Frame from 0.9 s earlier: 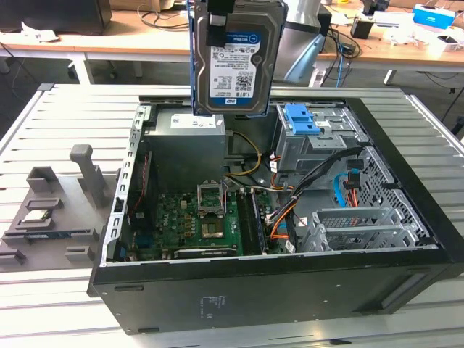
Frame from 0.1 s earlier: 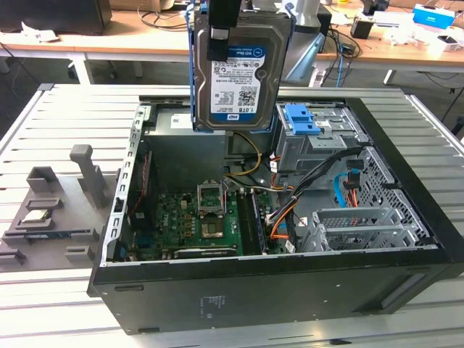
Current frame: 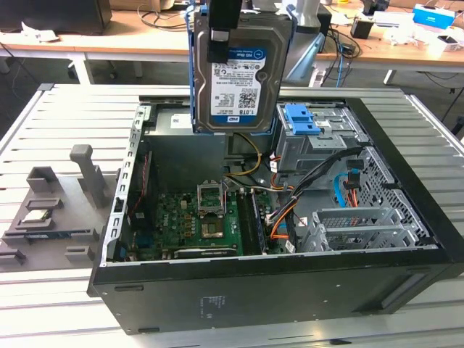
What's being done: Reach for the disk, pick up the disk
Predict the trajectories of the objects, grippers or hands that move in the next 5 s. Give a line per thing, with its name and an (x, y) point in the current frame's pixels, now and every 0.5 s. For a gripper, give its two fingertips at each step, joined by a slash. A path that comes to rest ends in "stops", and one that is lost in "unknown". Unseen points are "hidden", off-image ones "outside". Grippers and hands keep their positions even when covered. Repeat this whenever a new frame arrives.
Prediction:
hard disk in blue caddy: (239, 73) (241, 81) (242, 89) (245, 99) (247, 109) (251, 127) (254, 144) (257, 156) (261, 161) (266, 164) (295, 160)
gripper: (210, 54)/(210, 65) (210, 62)/(211, 74) (211, 68)/(211, 81) (211, 76)/(212, 90) (212, 86)/(213, 101) (213, 107)/(215, 125) (214, 119)/(216, 139) (215, 133)/(217, 155) (215, 140)/(217, 163) (225, 139)/(227, 162) (256, 134)/(261, 156)

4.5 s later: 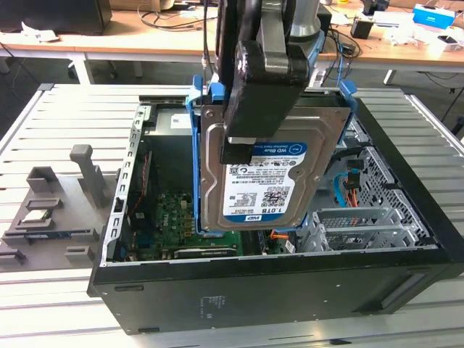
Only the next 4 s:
hard disk in blue caddy: (266, 164) (295, 160) (325, 157) (354, 154) (370, 154) (376, 157) (383, 160) (389, 163) (393, 165)
gripper: (225, 139)/(227, 162) (256, 134)/(261, 156) (294, 131)/(302, 152) (321, 130)/(330, 150) (344, 131)/(355, 150) (358, 134)/(369, 153) (367, 142)/(379, 161) (368, 147)/(379, 166) (364, 149)/(375, 167)

